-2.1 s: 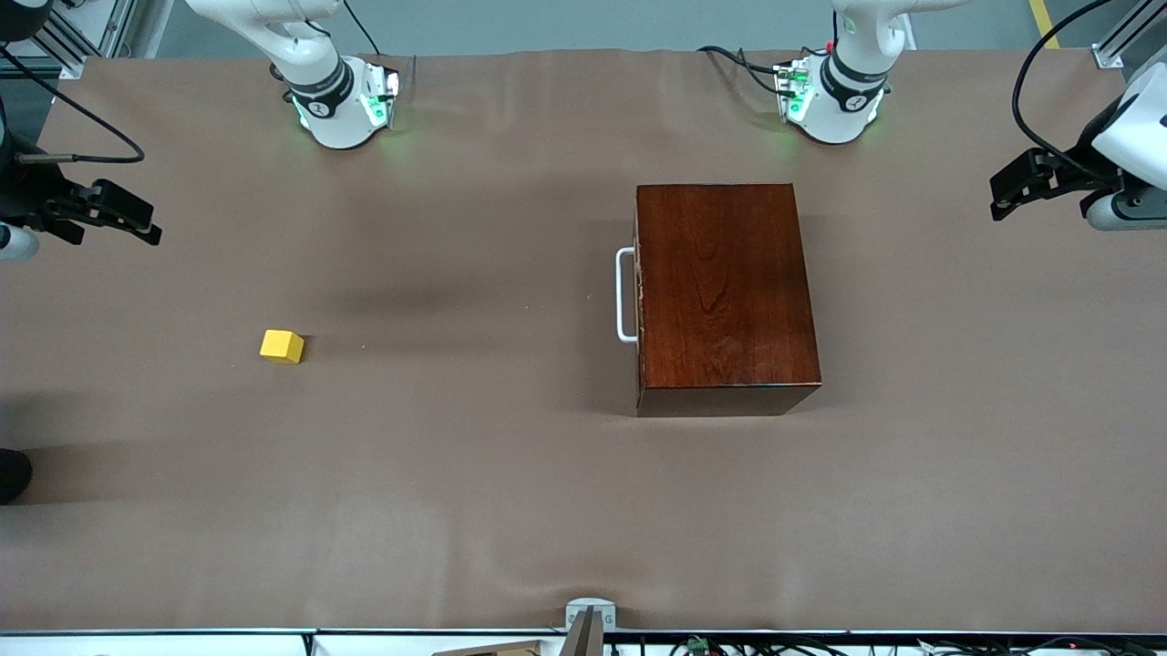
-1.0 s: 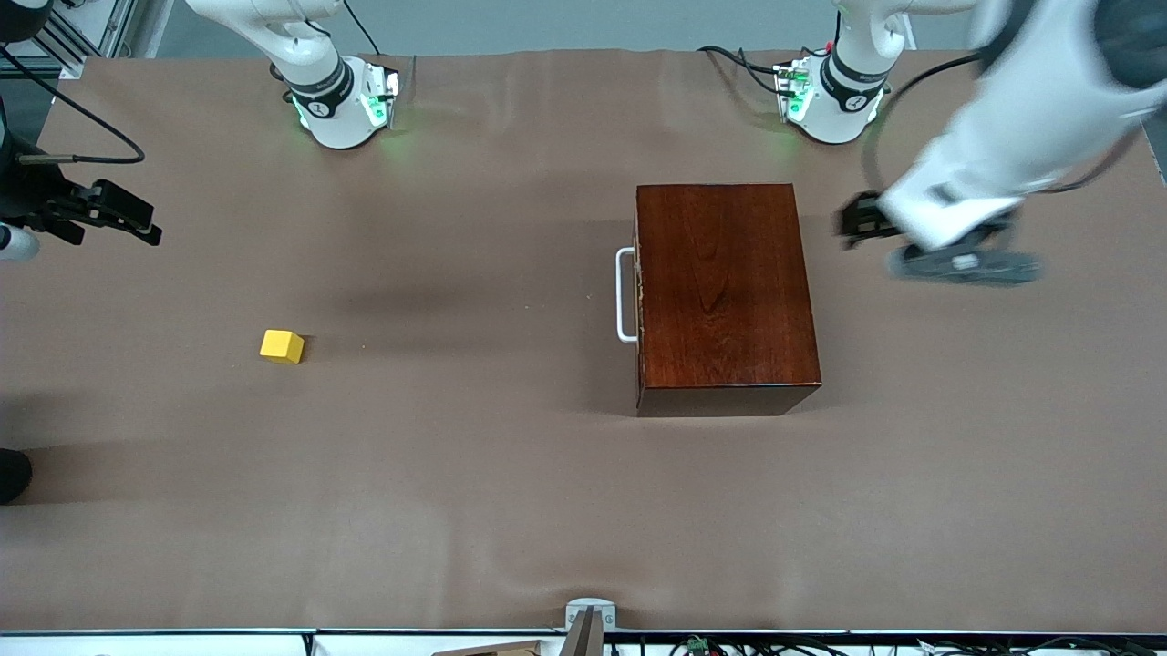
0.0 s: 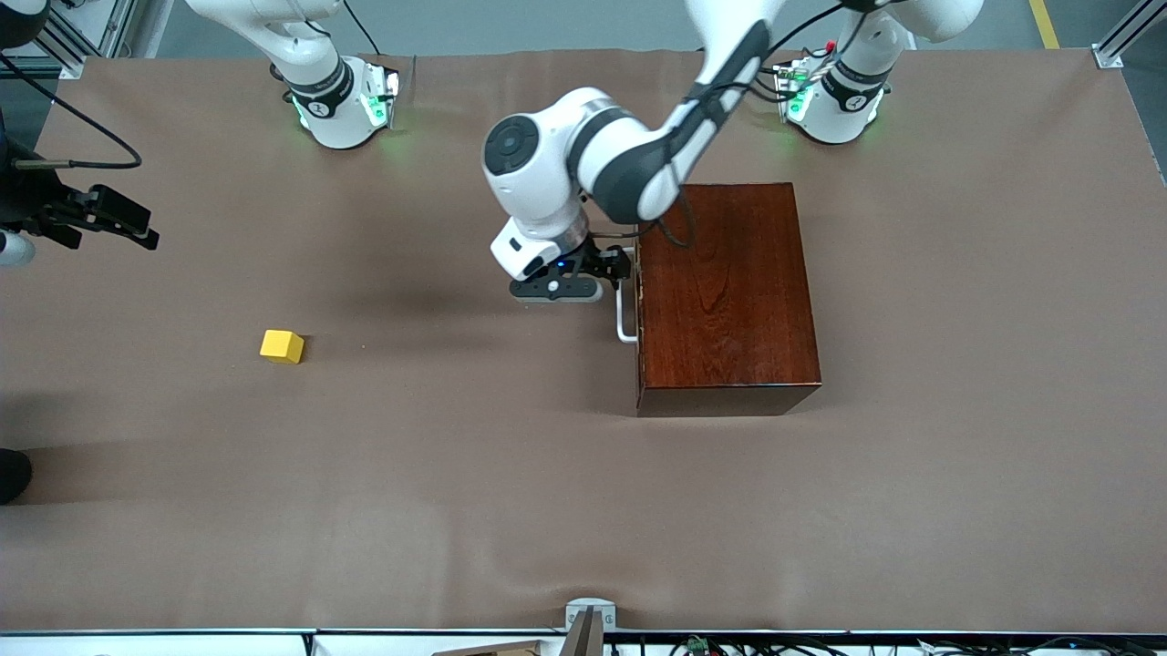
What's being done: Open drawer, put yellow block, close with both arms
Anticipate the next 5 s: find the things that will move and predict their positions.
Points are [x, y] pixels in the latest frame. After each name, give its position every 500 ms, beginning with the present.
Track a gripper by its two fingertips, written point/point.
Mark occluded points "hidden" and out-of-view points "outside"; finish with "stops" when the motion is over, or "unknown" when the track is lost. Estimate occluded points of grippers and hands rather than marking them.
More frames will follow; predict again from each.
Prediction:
wooden drawer with white handle: [715, 297] [715, 297] [714, 297] [712, 297] [702, 297] [678, 297] [658, 297] [640, 297] [629, 297] stops
robot's left gripper: [564, 285]/[616, 285] [581, 290]/[629, 287] [584, 291]/[631, 289] [574, 289]/[621, 285] [563, 291]/[610, 282] [538, 293]/[587, 283] [508, 296]/[557, 283] [492, 295]/[541, 282] [496, 295]/[547, 279] [587, 290]/[648, 264] [776, 317]/[853, 300]
robot's right gripper: [83, 242]/[154, 243] [82, 242]/[153, 243] [75, 249]/[145, 252] [68, 262]/[134, 268] [83, 275]/[149, 280] [113, 296]/[173, 302] [134, 319]/[190, 329] [173, 337]/[223, 346] [195, 346]/[242, 356] [219, 350]/[265, 358] [233, 344]/[277, 352]

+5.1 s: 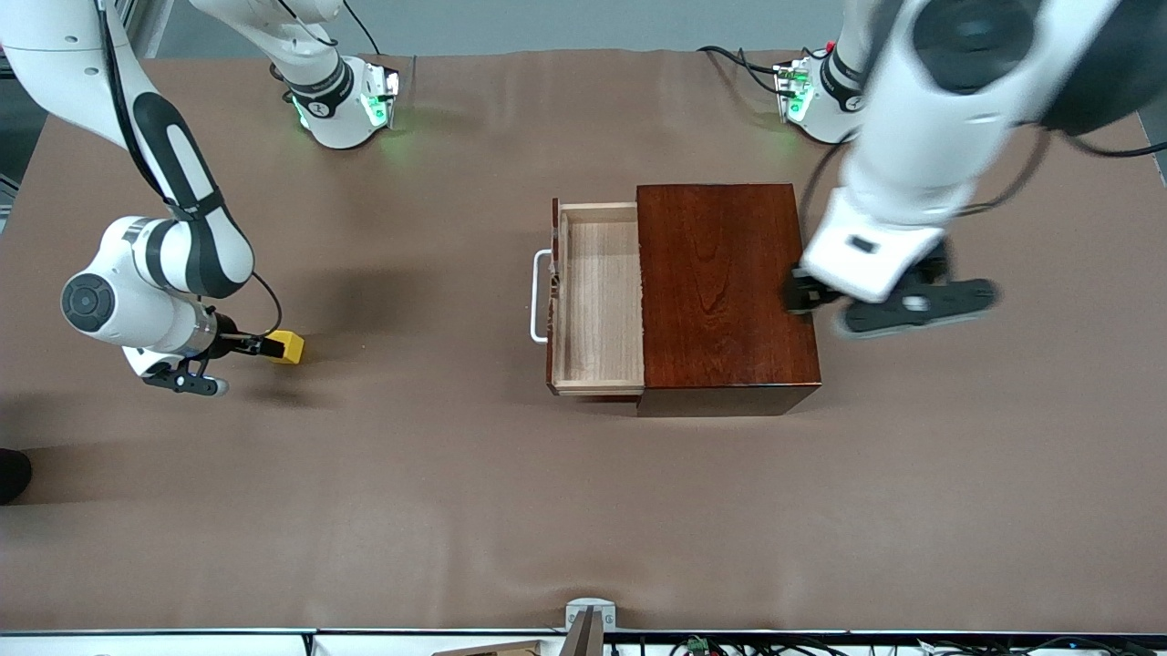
yellow block: [283, 346] [283, 346] [281, 346] [284, 344] [298, 335] [335, 314] [428, 286] [510, 266] [549, 272] [583, 279] [595, 286]
robot's left gripper: [805, 317]/[885, 302] [980, 296]/[1065, 293] [1016, 262]/[1095, 267] [986, 245]/[1066, 252] [999, 239]/[1079, 247] [990, 226]/[1071, 231] [985, 220]/[1067, 224] stops
robot's right gripper: [234, 344]/[278, 352] [242, 339]/[285, 348] [254, 341]/[290, 347] [264, 341]/[289, 346] [281, 329]/[305, 335] [318, 306]/[343, 318] [427, 267]/[448, 290] [510, 248]/[522, 278] [569, 265]/[575, 295] [585, 265]/[590, 295] [597, 275]/[601, 304]

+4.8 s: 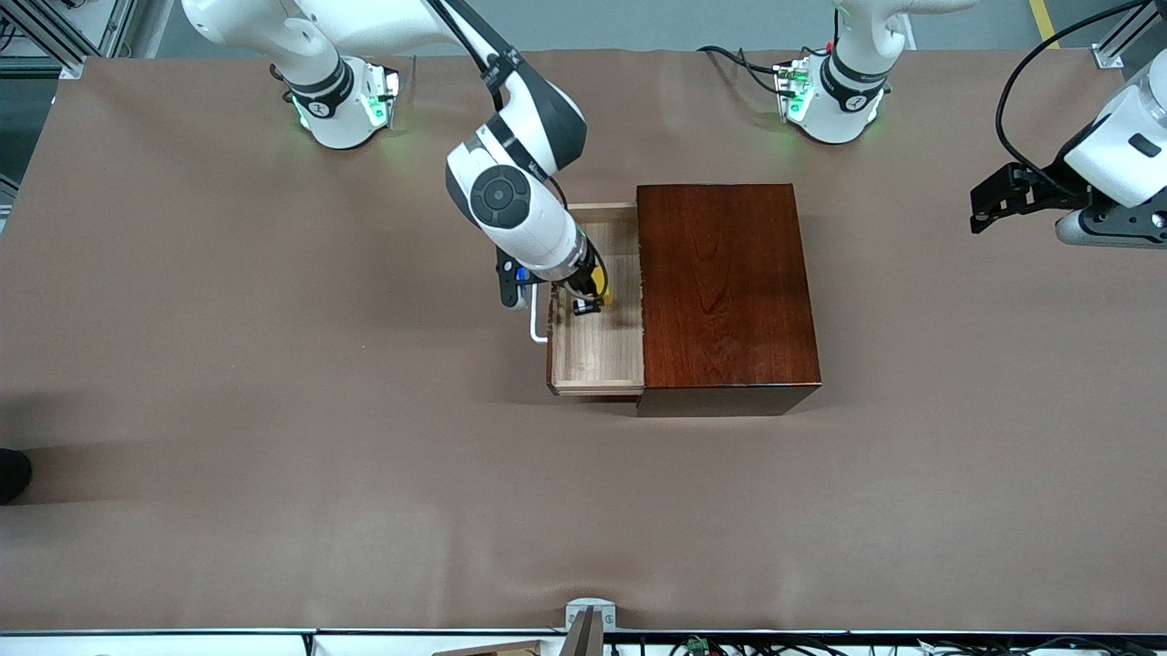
yellow block: [593, 284] [600, 290] [598, 290] [598, 290] [598, 290] [598, 290] [598, 290] [598, 290] [598, 290] [608, 291] [624, 292]
wooden drawer with white handle: [629, 297] [629, 297] [629, 297] [629, 297] [629, 297] [629, 297] [629, 297] [629, 297] [629, 297] [641, 297] [659, 297]
robot's left gripper: [980, 225]/[1060, 229] [979, 225]/[1060, 229] [979, 226]/[1059, 230] [977, 227]/[1057, 231] [977, 228]/[1058, 232] [938, 224]/[1018, 225] [706, 219]/[775, 207] [521, 263]/[578, 245] [440, 293]/[486, 273] [459, 316]/[493, 287] [498, 332]/[524, 295]
robot's right gripper: [594, 272]/[598, 301] [598, 269]/[604, 307] [574, 266]/[581, 321] [470, 293]/[481, 353] [345, 285]/[375, 339] [242, 260]/[288, 300] [151, 229]/[217, 246] [104, 228]/[174, 232] [118, 218]/[190, 217] [112, 222]/[184, 218] [106, 226]/[180, 219]

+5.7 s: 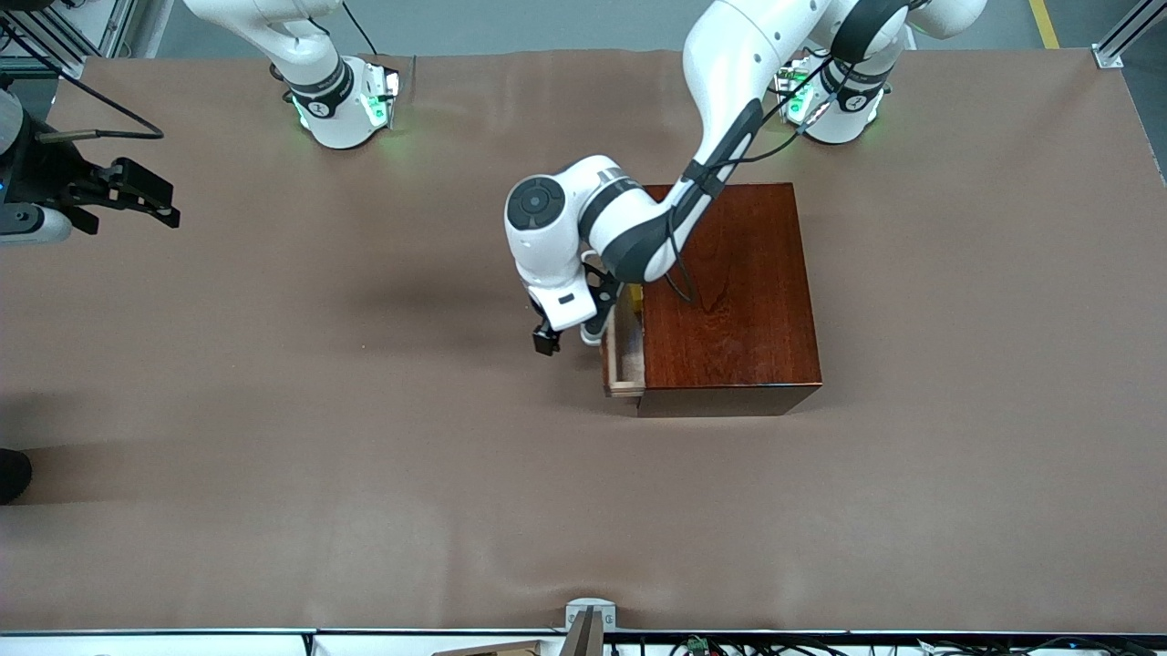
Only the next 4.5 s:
wooden drawer with white handle: [682, 297] [703, 297] [712, 297] stops
robot's left gripper: [555, 348]/[573, 304] [598, 358]/[613, 311] [600, 357]/[613, 309] [607, 343]/[631, 290] [705, 328]/[750, 279] [830, 299]/[897, 264] [923, 278]/[1002, 259] [958, 251]/[1040, 240] [981, 232]/[1065, 227] [977, 208]/[1059, 203]

